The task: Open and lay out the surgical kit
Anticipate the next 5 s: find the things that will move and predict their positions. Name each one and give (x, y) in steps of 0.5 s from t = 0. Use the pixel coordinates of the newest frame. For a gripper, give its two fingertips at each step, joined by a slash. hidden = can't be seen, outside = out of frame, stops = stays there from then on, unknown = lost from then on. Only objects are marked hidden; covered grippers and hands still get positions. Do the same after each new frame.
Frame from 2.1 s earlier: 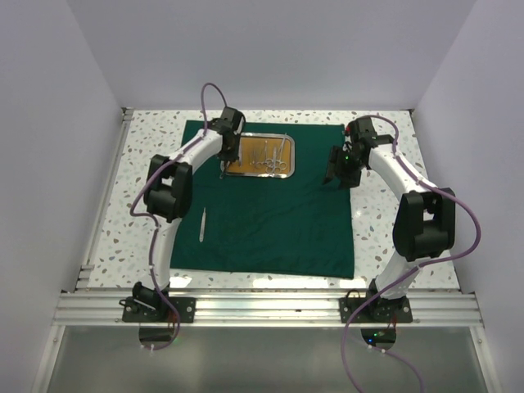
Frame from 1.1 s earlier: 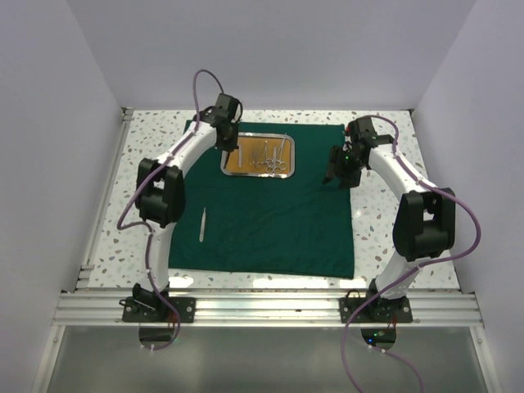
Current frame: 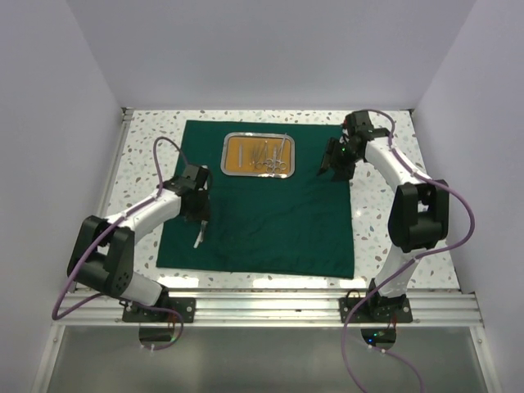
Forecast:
robot's left gripper: (199, 219)/(207, 218) (214, 144)/(228, 143) (231, 147)/(242, 147) (236, 141)/(245, 141) (243, 140)/(243, 140) (243, 140)/(243, 140) (239, 123)/(239, 123) (237, 132)/(242, 133) (235, 148)/(241, 148) stops
robot's right gripper: (318, 174)/(332, 179) (318, 181)/(331, 186) (320, 185)/(333, 190) (323, 194)/(337, 199) (326, 196)/(340, 201) (325, 197)/(339, 201) (325, 194)/(339, 199) stops

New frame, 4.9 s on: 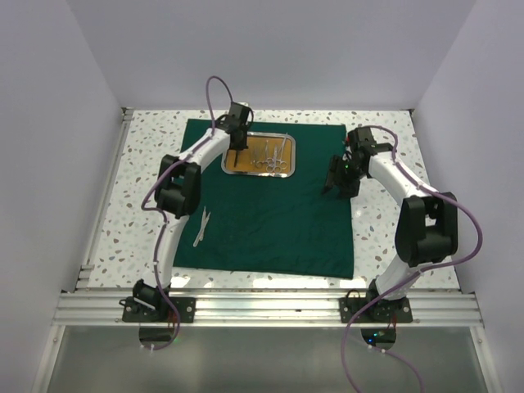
flat steel scalpel handle: (203, 223) (203, 223) (203, 223) (203, 220) (203, 219) (203, 219) (203, 213) stops
flat steel scalpel handle: (201, 230) (201, 230) (201, 230) (201, 226) (201, 225) (201, 225) (201, 219) stops
robot's left gripper: (238, 148)/(238, 148) (238, 149)/(238, 149) (233, 157)/(240, 158) (237, 156)/(237, 156) (236, 152)/(236, 152) (229, 163)/(236, 164) (238, 157)/(238, 157) (236, 154)/(236, 154) (229, 154)/(237, 155) (241, 144)/(253, 145) (238, 142)/(251, 143)
robot's right gripper: (323, 192)/(337, 197) (323, 191)/(336, 196) (323, 191)/(336, 196) (324, 192)/(338, 196) (323, 191)/(337, 196) (323, 189)/(336, 194) (325, 195)/(339, 200) (324, 194)/(337, 199) (319, 179)/(333, 184) (318, 179)/(332, 184) (320, 189)/(333, 195)

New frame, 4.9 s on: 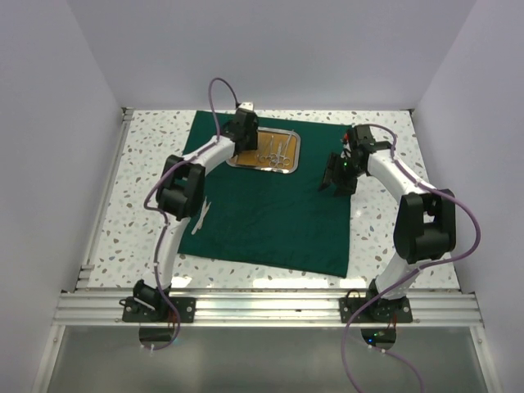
flat steel scalpel handle: (238, 152) (238, 152) (237, 155) (238, 163) stops
robot's left gripper: (238, 143)/(251, 144) (241, 139)/(242, 139) (242, 143)/(242, 143) (241, 144)/(241, 144) (234, 140)/(234, 140) (222, 142)/(241, 143) (228, 152)/(244, 153) (232, 152)/(246, 154) (232, 164)/(244, 166) (237, 167)/(237, 167) (237, 164)/(237, 164)
robot's right gripper: (320, 190)/(333, 195) (320, 189)/(333, 195) (320, 189)/(333, 194) (319, 187)/(333, 192) (314, 178)/(327, 184) (313, 170)/(325, 176) (318, 177)/(331, 182) (319, 181)/(332, 186) (322, 183)/(336, 188) (324, 187)/(338, 192) (324, 187)/(338, 193)

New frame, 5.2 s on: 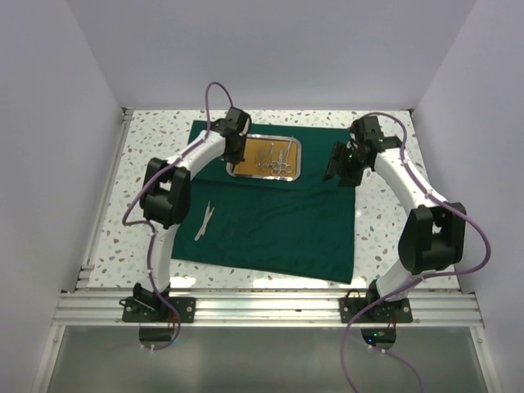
flat steel scalpel handle: (235, 161) (209, 199) (203, 227) stops
steel tweezers: (260, 158) (260, 158) (260, 158) (260, 158) (260, 158) (259, 157) (256, 152) (252, 147) (253, 163) (252, 162) (254, 158)
robot's left gripper: (236, 163)/(236, 163) (211, 198)/(211, 198) (197, 227)/(212, 228) (218, 156)/(238, 157) (242, 152)/(258, 154) (258, 155)/(263, 156) (260, 154)/(260, 154) (253, 141)/(253, 141) (242, 165)/(257, 167) (252, 164)/(253, 164) (259, 162)/(259, 162)
robot's right gripper: (324, 179)/(338, 184) (319, 164)/(332, 170) (317, 157)/(331, 162) (309, 151)/(322, 157) (307, 163)/(320, 168) (315, 177)/(329, 181) (317, 180)/(331, 185) stops

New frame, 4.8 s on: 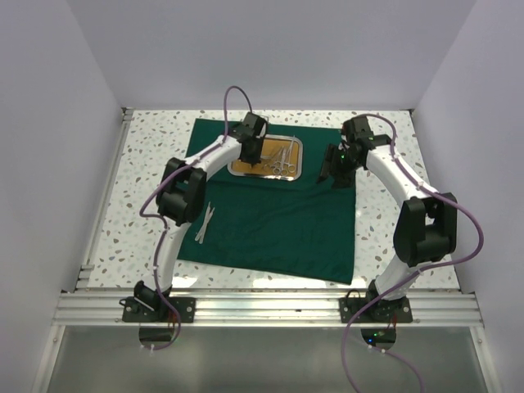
steel tweezers: (252, 162) (257, 153) (253, 183) (251, 219) (251, 225) stops
steel tweezers: (267, 157) (260, 152) (259, 151) (259, 151) hidden (259, 151) (259, 151) (259, 151) (259, 151) (258, 152) (255, 150)
robot's left gripper: (254, 163)/(254, 163) (267, 153)/(267, 153) (251, 187)/(251, 187) (251, 226)/(251, 226) (247, 221)/(271, 216) (244, 141)/(266, 139) (249, 134)/(268, 136) (251, 141)/(266, 145) (254, 143)/(267, 147) (257, 148)/(260, 149) (260, 149)/(260, 149)
robot's right gripper: (318, 182)/(332, 186) (317, 179)/(331, 184) (316, 174)/(329, 179) (315, 175)/(329, 180) (315, 173)/(328, 179) (316, 171)/(329, 177) (321, 179)/(335, 184) (321, 186)/(335, 190) stops

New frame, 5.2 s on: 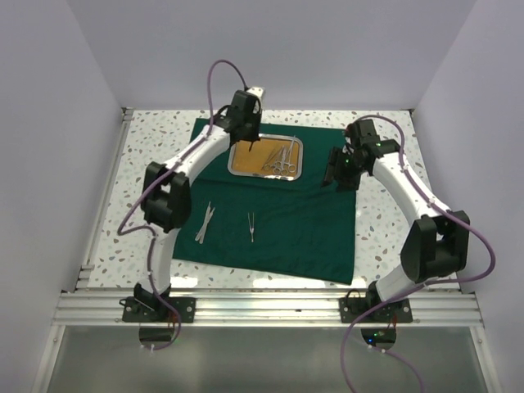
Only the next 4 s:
steel tweezers: (252, 142) (252, 197) (252, 227) stops
robot's left gripper: (255, 135)/(255, 135) (249, 200)/(249, 200) (254, 222)/(254, 222) (257, 222)/(257, 222) (249, 212)/(270, 214) (258, 139)/(277, 141) (256, 149)/(272, 151) (257, 153)/(272, 156) (266, 155)/(267, 156)
robot's right gripper: (322, 185)/(336, 189) (318, 191)/(331, 196) (320, 198)/(332, 203) (320, 199)/(332, 204) (320, 199)/(333, 204) (325, 198)/(338, 203) (328, 196)/(342, 201) stops

